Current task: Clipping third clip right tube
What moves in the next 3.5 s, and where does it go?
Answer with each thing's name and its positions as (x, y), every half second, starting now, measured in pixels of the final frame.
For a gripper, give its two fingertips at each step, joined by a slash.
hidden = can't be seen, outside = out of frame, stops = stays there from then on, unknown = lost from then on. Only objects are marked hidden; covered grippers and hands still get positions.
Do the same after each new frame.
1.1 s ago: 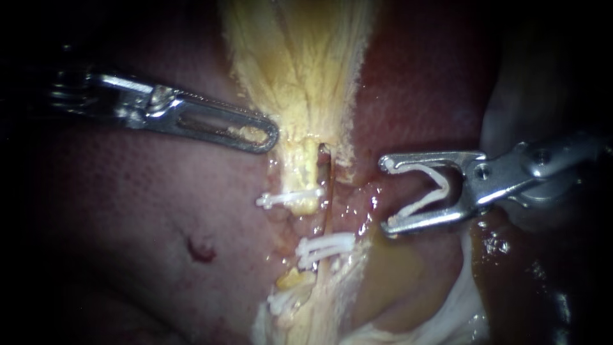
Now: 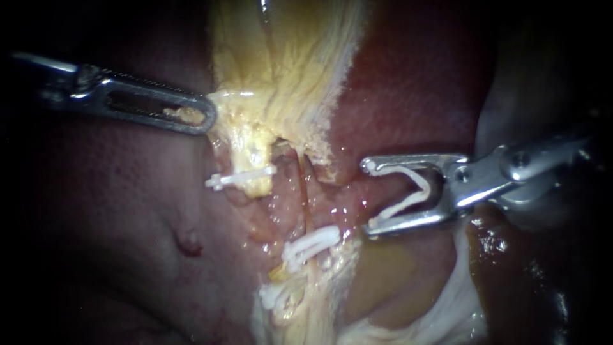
white surgical clip: (401, 191) (357, 195) (346, 194) (325, 195) (314, 200) (314, 205) (317, 200) (322, 193)
right gripper: (363, 165)/(366, 231) (325, 168)/(324, 229) (314, 170)/(314, 225) (294, 174)/(293, 225) (281, 180)/(282, 230) (276, 185)/(283, 236) (279, 189)/(286, 223) (284, 190)/(286, 207)

